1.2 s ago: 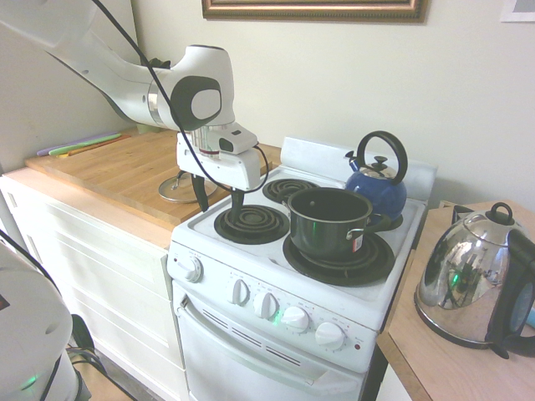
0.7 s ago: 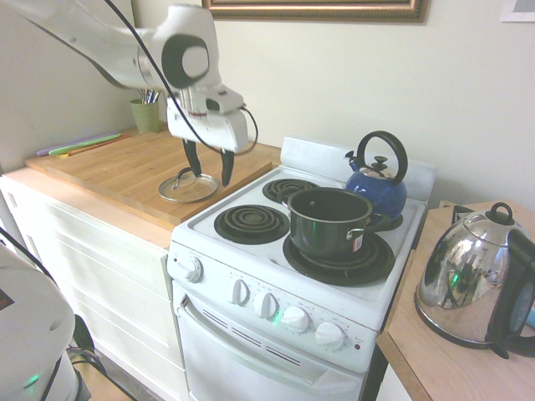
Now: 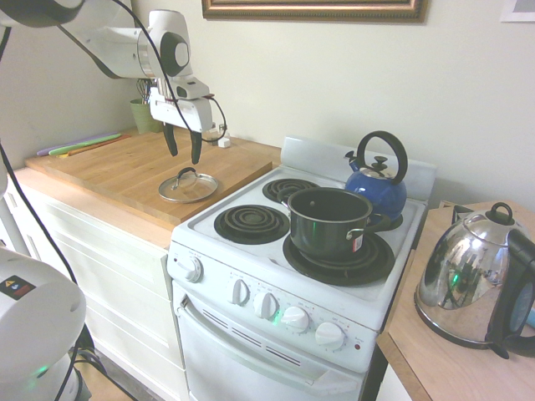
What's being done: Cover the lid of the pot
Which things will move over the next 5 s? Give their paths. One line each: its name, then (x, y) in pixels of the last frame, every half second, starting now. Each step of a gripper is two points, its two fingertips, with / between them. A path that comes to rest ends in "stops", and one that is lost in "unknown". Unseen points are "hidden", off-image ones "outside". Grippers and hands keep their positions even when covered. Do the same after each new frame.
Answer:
glass pot lid: (188, 186) (188, 186) (188, 186) (188, 186) (194, 174) (200, 161) (223, 148) (288, 146) (331, 166) (340, 182) (339, 191)
robot gripper: (174, 155)/(195, 164) (174, 173)/(193, 181) (174, 178)/(192, 185) (175, 181)/(185, 185) (183, 168)/(190, 171) (191, 153)/(196, 156) (216, 138)/(220, 141) (284, 134)/(289, 137) (328, 153)/(333, 157) (338, 170)/(343, 173) (332, 182)/(336, 185)

